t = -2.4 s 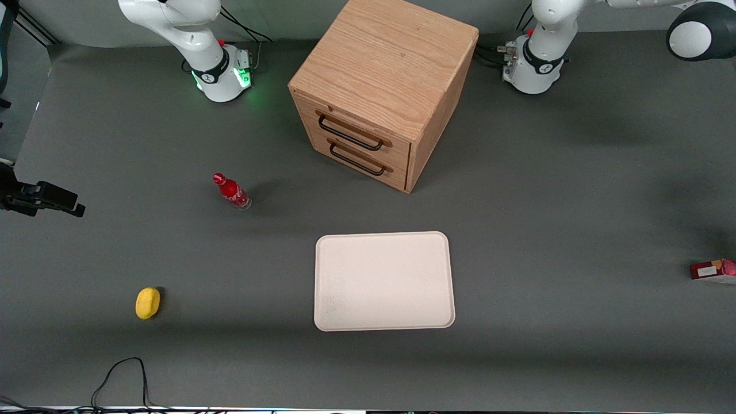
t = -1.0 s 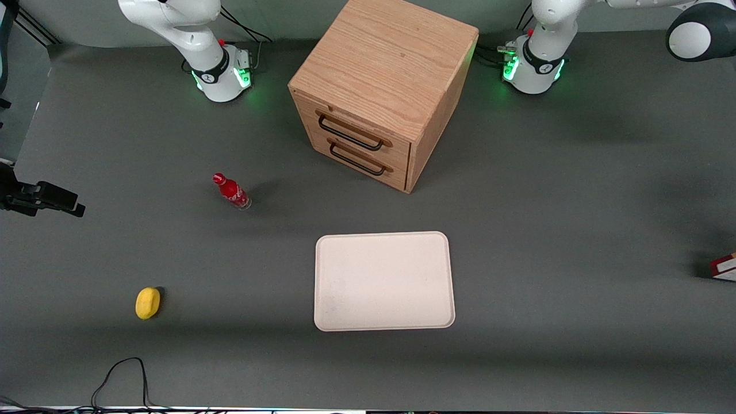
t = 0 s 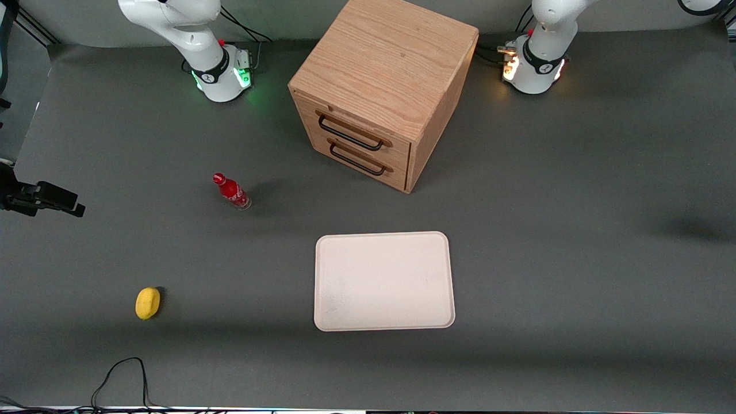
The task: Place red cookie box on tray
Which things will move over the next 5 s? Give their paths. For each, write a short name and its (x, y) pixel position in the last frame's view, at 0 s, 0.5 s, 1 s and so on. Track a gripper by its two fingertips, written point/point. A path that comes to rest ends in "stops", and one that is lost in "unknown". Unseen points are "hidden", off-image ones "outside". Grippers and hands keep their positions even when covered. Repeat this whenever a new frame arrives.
red cookie box: hidden (730, 230) (679, 257) (584, 252) (489, 246) (446, 257) (441, 269) stops
gripper: outside outside (677, 253)/(678, 252) (520, 241)/(522, 241) (447, 235)/(448, 234) (443, 255)/(444, 255) (438, 268)/(440, 268) (438, 269)/(439, 268) (429, 270)/(451, 269) (433, 253)/(471, 250) (467, 203)/(513, 197)

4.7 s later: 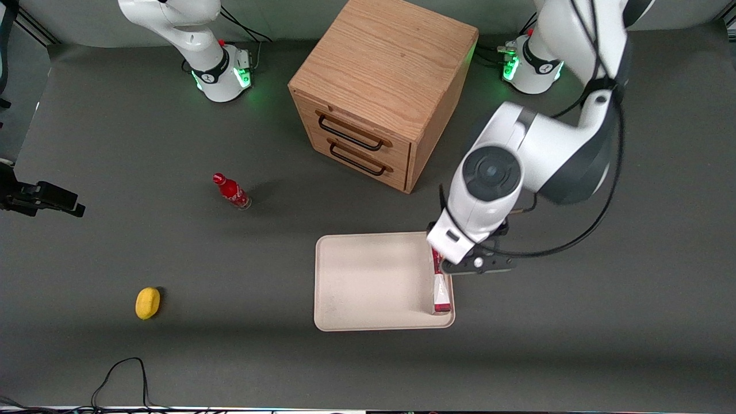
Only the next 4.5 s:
gripper: (443, 239)/(484, 235) (490, 192)/(537, 184) (568, 179)/(619, 176) (616, 177)/(666, 176) (629, 186)/(679, 184) (625, 186)/(674, 184) (627, 196)/(672, 194) (625, 192)/(675, 192) stops

